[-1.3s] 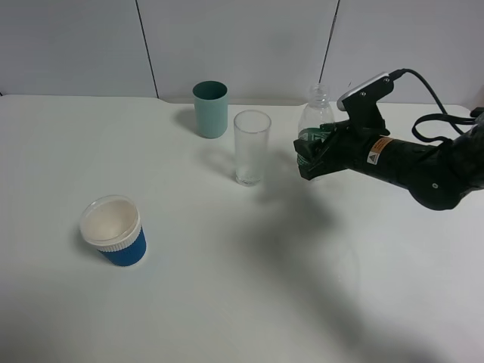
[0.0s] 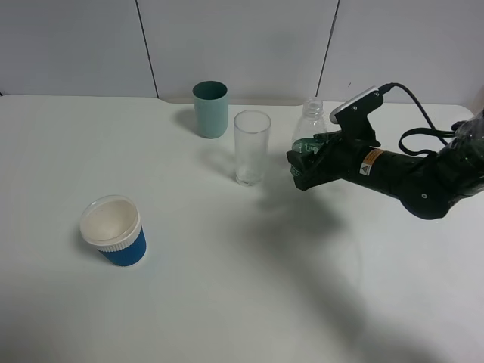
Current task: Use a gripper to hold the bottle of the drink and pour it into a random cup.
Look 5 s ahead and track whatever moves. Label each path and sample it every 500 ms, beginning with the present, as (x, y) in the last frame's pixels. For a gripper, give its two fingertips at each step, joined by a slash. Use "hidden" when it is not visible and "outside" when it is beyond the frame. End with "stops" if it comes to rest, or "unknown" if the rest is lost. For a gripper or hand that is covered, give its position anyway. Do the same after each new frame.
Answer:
black robot gripper: (289, 155)/(315, 137) (286, 160)/(324, 135) (296, 126)/(340, 99) (329, 79)/(385, 50) (397, 44)/(470, 9) outside outside outside outside outside outside

